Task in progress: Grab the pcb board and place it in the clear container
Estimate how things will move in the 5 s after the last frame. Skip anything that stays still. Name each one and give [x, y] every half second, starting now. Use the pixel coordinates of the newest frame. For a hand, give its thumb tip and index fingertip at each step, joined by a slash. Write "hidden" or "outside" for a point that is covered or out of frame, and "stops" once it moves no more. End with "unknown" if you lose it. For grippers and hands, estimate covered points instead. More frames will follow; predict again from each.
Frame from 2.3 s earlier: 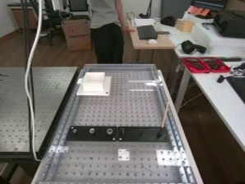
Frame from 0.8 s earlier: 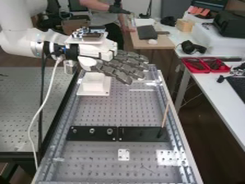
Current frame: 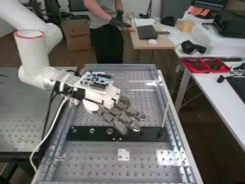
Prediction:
five-fingered robot hand: [117, 109]/[129, 107] [118, 114]/[130, 111] [120, 118]/[131, 115] [121, 122]/[132, 118] [120, 124]/[129, 121] [120, 126]/[128, 124] [120, 127]/[127, 126] [121, 129]/[127, 127] stops
human hand in black glove on the left: [123, 23]/[131, 26] [125, 24]/[133, 28] [126, 26]/[134, 29] [127, 28]/[135, 31] [127, 29]/[135, 31] [126, 30]/[134, 33] [127, 31]/[135, 33] stops

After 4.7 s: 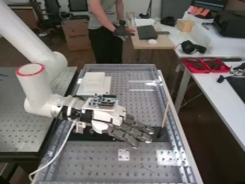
small red pcb board: hidden hidden hidden hidden hidden hidden [129, 61] [129, 71] [130, 82] [130, 87] [130, 87]
five-fingered robot hand: [121, 130]/[126, 129] [121, 129]/[126, 129] [122, 127]/[127, 126] [121, 109]/[127, 107] [122, 90]/[127, 89] [124, 73]/[129, 72] [125, 60]/[131, 59] [127, 67]/[135, 66] [128, 74]/[139, 73] [123, 71]/[138, 70] [114, 59]/[131, 57]
human hand in black glove on the left: [127, 33]/[135, 35] [127, 33]/[135, 35] [128, 29]/[136, 31] [128, 15]/[136, 16] [128, 10]/[137, 11] [129, 11]/[136, 12] [129, 12]/[136, 13] [130, 14]/[137, 15] [130, 16]/[138, 17] outside outside
bare human hand on the right: [126, 34]/[135, 31] [126, 34]/[135, 31] [126, 34]/[135, 31] [126, 33]/[135, 31] [126, 33]/[135, 31] [126, 33]/[135, 31] [126, 33]/[136, 31] [126, 33]/[136, 31] [126, 33]/[136, 31] [128, 33]/[138, 31] [133, 33]/[142, 31]

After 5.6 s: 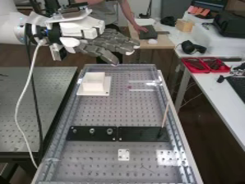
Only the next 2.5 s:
five-fingered robot hand: [103, 43]/[123, 40] [102, 40]/[126, 36] [102, 39]/[127, 33] [104, 36]/[129, 30] [104, 35]/[130, 28] [105, 35]/[131, 29]
bare human hand on the right: [139, 34]/[147, 31] [139, 34]/[146, 31] [137, 32]/[144, 30] [129, 30]/[134, 30] outside outside

